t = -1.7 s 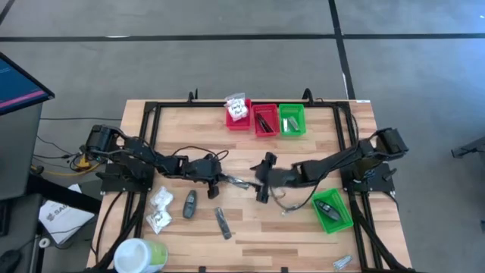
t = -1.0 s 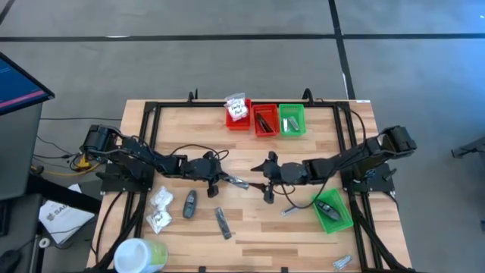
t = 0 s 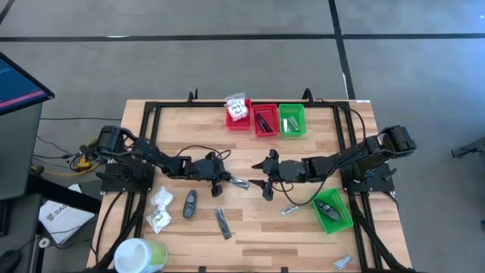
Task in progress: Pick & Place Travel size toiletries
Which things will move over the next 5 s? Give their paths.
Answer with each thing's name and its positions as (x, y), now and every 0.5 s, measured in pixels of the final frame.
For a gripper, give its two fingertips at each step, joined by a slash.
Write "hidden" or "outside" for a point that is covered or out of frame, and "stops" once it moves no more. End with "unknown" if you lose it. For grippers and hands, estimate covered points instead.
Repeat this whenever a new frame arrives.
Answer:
robot's left gripper: (230, 175)/(230, 175) (235, 176)/(235, 176) (232, 171)/(232, 171) (230, 181)/(230, 181) (230, 184)/(230, 184) stops
robot's right gripper: (248, 181)/(251, 169) (250, 185)/(252, 172) (251, 185)/(253, 172) (252, 184)/(254, 172) (253, 189)/(254, 176) (245, 199)/(245, 186) (245, 199)/(244, 186) (246, 197)/(245, 185) (245, 194)/(245, 182) stops

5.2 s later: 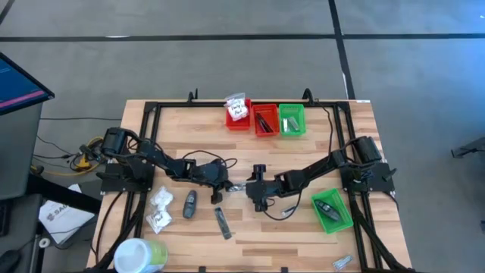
robot's left gripper: (232, 184)/(232, 184) (232, 184)/(232, 184) (235, 181)/(235, 181) (235, 182)/(235, 182) (235, 182)/(235, 182) (233, 180)/(233, 180) (232, 181)/(233, 181) (233, 182)/(233, 182) (224, 163)/(224, 163) (222, 167)/(222, 167) (223, 168)/(223, 168)
robot's right gripper: (247, 193)/(247, 181) (246, 194)/(246, 182) (246, 193)/(246, 181) (246, 194)/(246, 182) (246, 194)/(246, 182) (248, 194)/(247, 182) (247, 183)/(248, 172) (247, 183)/(247, 183) (254, 162)/(254, 161) (268, 121)/(268, 121) (266, 125)/(267, 124)

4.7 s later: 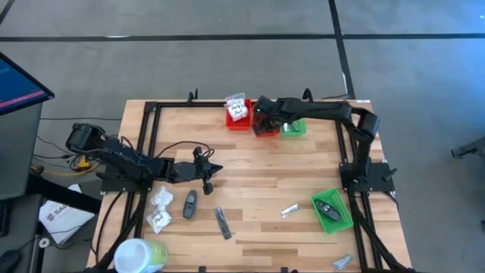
dark gray deodorant stick: (189, 204) (189, 204) (189, 204) (189, 204) (189, 204) hidden hidden hidden hidden (200, 196) (209, 194)
robot's left gripper: (223, 167)/(223, 167) (223, 168)/(223, 168) (223, 171)/(223, 171) (220, 181)/(220, 181) (196, 194)/(196, 194) (180, 207)/(181, 209) (184, 201)/(190, 210) (182, 203)/(188, 214) (184, 201)/(190, 211) (193, 195)/(197, 204) (209, 194)/(211, 204)
robot's right gripper: (268, 125)/(268, 125) (267, 124)/(270, 122) (259, 126)/(267, 119) (256, 166)/(259, 155) (260, 183)/(260, 176) (259, 181)/(259, 175) (260, 180)/(260, 174) (260, 180)/(260, 174) (260, 180)/(260, 174) (258, 180)/(259, 174) (244, 182)/(245, 175)

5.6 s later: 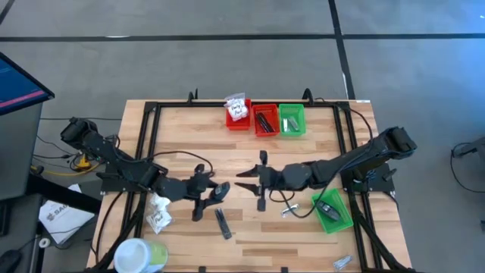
dark gray deodorant stick: (220, 192) (221, 191) (223, 190) (228, 188) (233, 186) (235, 184) (237, 180) stops
robot's left gripper: (223, 189)/(223, 200) (228, 186)/(227, 199) (229, 184)/(229, 197) (236, 180)/(234, 193) (241, 181)/(240, 195) (243, 178)/(242, 191) (244, 173)/(244, 186) (245, 173)/(244, 186) (245, 174)/(244, 187) stops
robot's right gripper: (235, 183)/(236, 176) (236, 187)/(236, 180) (238, 198)/(236, 175) (237, 197)/(236, 173) (237, 197)/(236, 174) (237, 196)/(236, 173) (236, 190)/(236, 170) (234, 185)/(233, 166) (233, 187)/(232, 170) stops

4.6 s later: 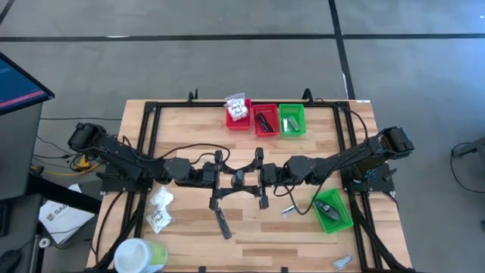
dark gray deodorant stick: (238, 180) (238, 180) (238, 177) (246, 175) (271, 175) (291, 182) hidden hidden hidden hidden hidden
robot's left gripper: (245, 175)/(244, 188) (245, 173)/(244, 189) (240, 165)/(243, 184) (234, 161)/(240, 182) (228, 158)/(236, 178) (228, 160)/(236, 180) (228, 163)/(236, 183) stops
robot's right gripper: (233, 184)/(233, 172) (233, 185)/(233, 173) (233, 184)/(233, 172) (237, 181)/(238, 169) (264, 176)/(268, 167) (299, 196)/(304, 189) (317, 213)/(324, 207) (321, 215)/(329, 209) (322, 215)/(331, 210) (321, 215)/(331, 208) (324, 214)/(333, 206)

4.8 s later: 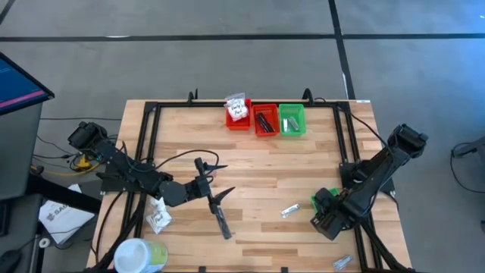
crumpled white plastic packet: (161, 199) (161, 199) (161, 199) hidden hidden hidden hidden (161, 199) hidden hidden (203, 182)
labeled white plastic packet: (158, 221) (158, 221) (158, 221) (158, 221) (158, 221) (158, 221) (158, 221) (158, 221) (161, 221) (166, 219) (174, 212)
robot's left gripper: (228, 166)/(235, 186) (228, 166)/(235, 186) (228, 167)/(235, 187) (227, 172)/(233, 193) (227, 189)/(227, 211) (213, 204)/(206, 225) (185, 191)/(188, 205) (159, 201)/(162, 209) (163, 211)/(165, 217) (177, 204)/(178, 209) (196, 190)/(197, 195)
robot's right gripper: (322, 216)/(331, 208) (324, 209)/(333, 201) (302, 201)/(306, 189) (290, 224)/(287, 206) (271, 208)/(270, 191) (255, 203)/(254, 187) stops

